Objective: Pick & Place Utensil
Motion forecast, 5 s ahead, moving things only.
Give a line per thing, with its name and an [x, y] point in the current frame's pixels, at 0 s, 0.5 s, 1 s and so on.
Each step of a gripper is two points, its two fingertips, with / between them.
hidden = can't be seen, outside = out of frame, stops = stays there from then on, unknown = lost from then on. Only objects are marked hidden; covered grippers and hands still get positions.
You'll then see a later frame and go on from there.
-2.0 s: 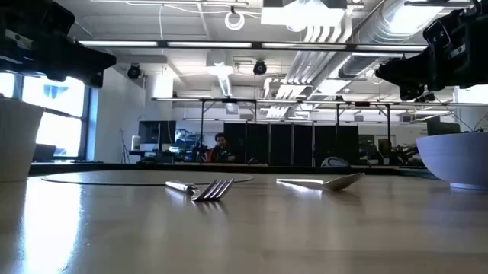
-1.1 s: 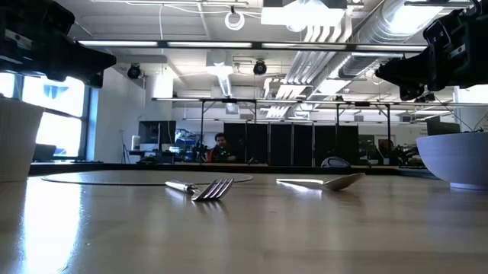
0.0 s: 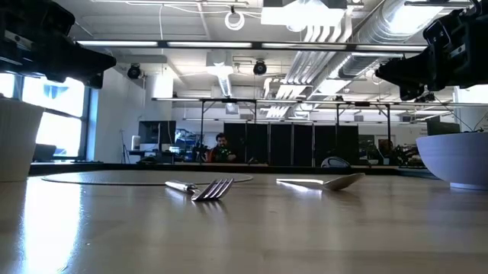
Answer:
robot's right gripper: [378, 70]/[376, 73] [375, 44]/[374, 46] [361, 76]/[361, 76] [357, 88]/[357, 88] [377, 90]/[377, 90] [424, 103]/[429, 102] [428, 126]/[446, 121] [443, 155]/[459, 150] [438, 158]/[454, 154] [441, 154]/[452, 151] [440, 147]/[442, 147]

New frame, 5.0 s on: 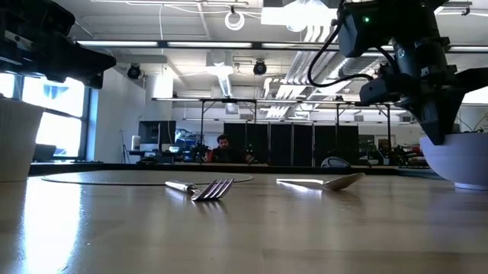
lavender bowl: [473, 160] [466, 159] [398, 151] [329, 143] [264, 143] [200, 144] [188, 141] [182, 148] [178, 154] [176, 155] [175, 155]
robot's right gripper: [440, 147]/[442, 147] [432, 145]/[432, 144] [394, 128]/[395, 128] [310, 126]/[310, 126] [234, 129]/[234, 129] [213, 136]/[213, 136] [200, 133]/[200, 133] [191, 140]/[191, 140] [182, 141]/[182, 140] [190, 108]/[196, 106] [221, 156]/[227, 151]

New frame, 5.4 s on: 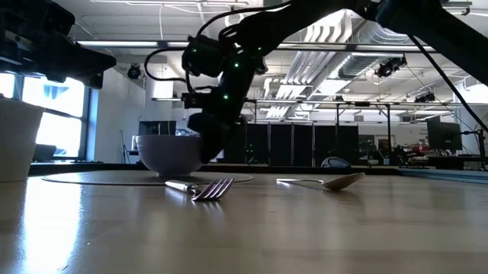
lavender bowl: [173, 155] [159, 153] stops
robot's left gripper: [113, 64]/[113, 64] [113, 64]/[113, 64] [113, 64]/[113, 64] [113, 64]/[113, 64] [113, 64]/[113, 64] [103, 42]/[103, 42] [93, 19]/[92, 18] [138, 42]/[115, 29] [199, 139]/[174, 142] [201, 180]/[178, 184] [196, 190]/[175, 194]
robot's right gripper: [201, 162]/[208, 158] [189, 156]/[197, 153] [184, 147]/[195, 146] [249, 139]/[261, 136] [304, 153]/[311, 143] [278, 150]/[287, 142] [264, 132]/[273, 125] [287, 82]/[295, 77] [307, 86]/[314, 81] [313, 107]/[321, 101] [307, 108]/[315, 102]

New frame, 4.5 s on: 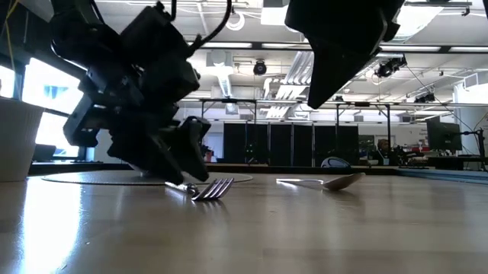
metal fork: [200, 190] [197, 190] [196, 189] [191, 186] [173, 143] [157, 104] [149, 120] [144, 133] [141, 141] [140, 145] [140, 145]
robot's left gripper: [201, 180]/[178, 184] [196, 190]/[175, 194] [186, 194]/[176, 196] [185, 190]/[178, 191] [168, 140]/[161, 139] [161, 85]/[160, 85] [143, 124]/[142, 124] [147, 135]/[146, 135] [149, 139]/[147, 139] [148, 111]/[147, 110] [148, 87]/[145, 83]
robot's right gripper: [313, 107]/[321, 101] [307, 108]/[315, 102] [305, 107]/[313, 101] [303, 106]/[312, 101] [307, 108]/[315, 103] [310, 105]/[317, 100] [309, 106]/[317, 101] [309, 105]/[317, 100] [304, 108]/[313, 105] [295, 117]/[306, 114] [280, 142]/[294, 140]

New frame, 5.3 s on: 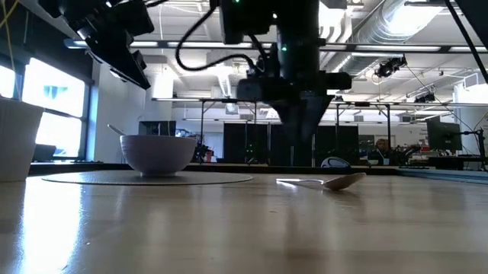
metal spoon: [323, 183] [323, 183] [323, 183] [322, 182] [306, 165] [268, 119] [231, 70] [226, 53] [226, 53] [224, 57] [203, 73]
robot's left gripper: [148, 83]/[144, 79] [144, 92]/[139, 87] [150, 89]/[144, 84] [149, 89]/[144, 84] [152, 89]/[148, 83] [170, 74]/[169, 63] [191, 49]/[193, 24] [211, 28]/[212, 1] [212, 32]/[215, 13] [213, 25]/[213, 23] [200, 47]/[200, 47]
robot's right gripper: [300, 147]/[311, 143] [327, 165]/[338, 159] [310, 182]/[323, 180] [312, 195]/[319, 194] [309, 188]/[311, 187] [253, 117]/[255, 117] [228, 74]/[230, 74] [225, 51]/[227, 50] [225, 50]/[227, 50] [221, 52]/[224, 52] [217, 27]/[230, 26]

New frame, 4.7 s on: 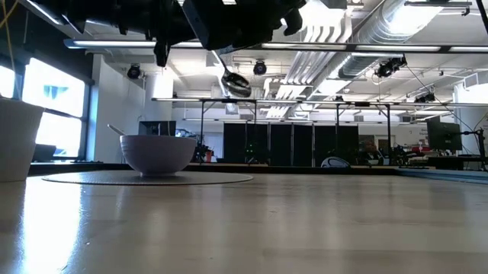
metal spoon: [220, 63] [192, 79] [167, 122] [164, 140] [163, 143] [161, 147] stops
robot's left gripper: [209, 30]/[209, 29] [189, 58]/[189, 57] [173, 104]/[173, 103] [169, 121]/[169, 120] [161, 130]/[163, 129] [158, 132]/[160, 130] [154, 129]/[163, 122] [136, 75]/[143, 67] [87, 56]/[80, 42] [34, 85]/[19, 78] [36, 105]/[20, 101]
robot's right gripper: [218, 50]/[223, 49] [216, 25]/[230, 24] [212, 30]/[226, 30] [211, 30]/[225, 31] [211, 30]/[225, 31] [211, 30]/[225, 31] [212, 30]/[226, 31] [213, 30]/[227, 31] [211, 38]/[224, 38] stops

